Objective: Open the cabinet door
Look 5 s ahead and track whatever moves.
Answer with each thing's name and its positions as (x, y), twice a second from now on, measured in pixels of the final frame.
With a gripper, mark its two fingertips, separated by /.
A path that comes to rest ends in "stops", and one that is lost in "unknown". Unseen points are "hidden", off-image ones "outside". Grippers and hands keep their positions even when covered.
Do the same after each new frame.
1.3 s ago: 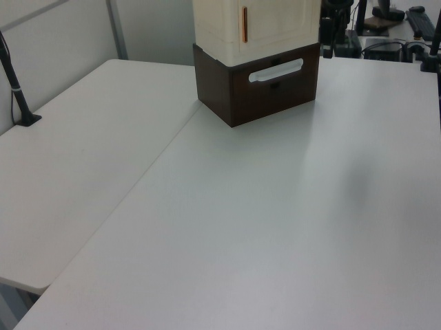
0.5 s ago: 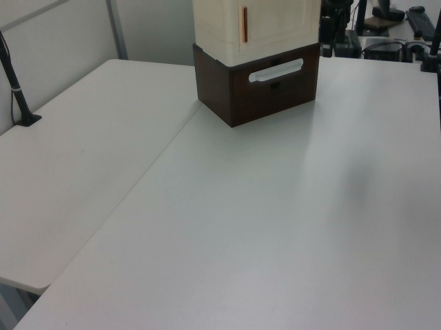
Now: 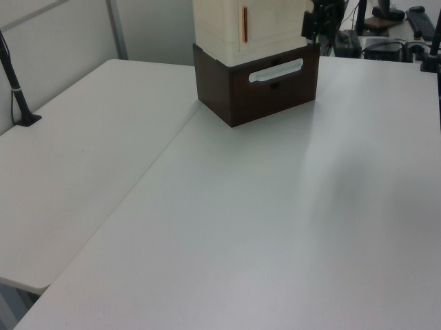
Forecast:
cream cabinet door with copper handle: (276, 18) (276, 18) (276, 18) (276, 18) (276, 18) (276, 18) (276, 18) (277, 18) (279, 19) (285, 21) (291, 23)
gripper: (332, 40)/(314, 52) (296, 28)/(273, 35) (273, 19)/(248, 22) (261, 15)/(237, 17) (254, 9)/(234, 11) (247, 12)/(233, 15) (247, 17)/(235, 20) (246, 17)/(241, 18) (253, 24)/(249, 25) (277, 33)/(265, 38) (304, 39)/(285, 53)

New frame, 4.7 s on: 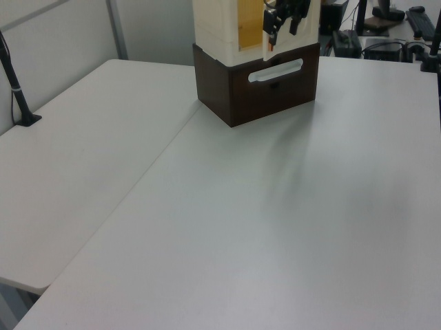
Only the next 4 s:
cream cabinet door with copper handle: (288, 22) (293, 23) (294, 24) (295, 24) (295, 24) (299, 25) (328, 21) (346, 17) (352, 15)
gripper: (291, 35)/(273, 44) (308, 41)/(292, 55) (326, 43)/(313, 56) (303, 25)/(289, 35) outside outside/(261, 7) (317, 7)/(311, 23) (313, 29)/(304, 41) (321, 50)/(310, 63)

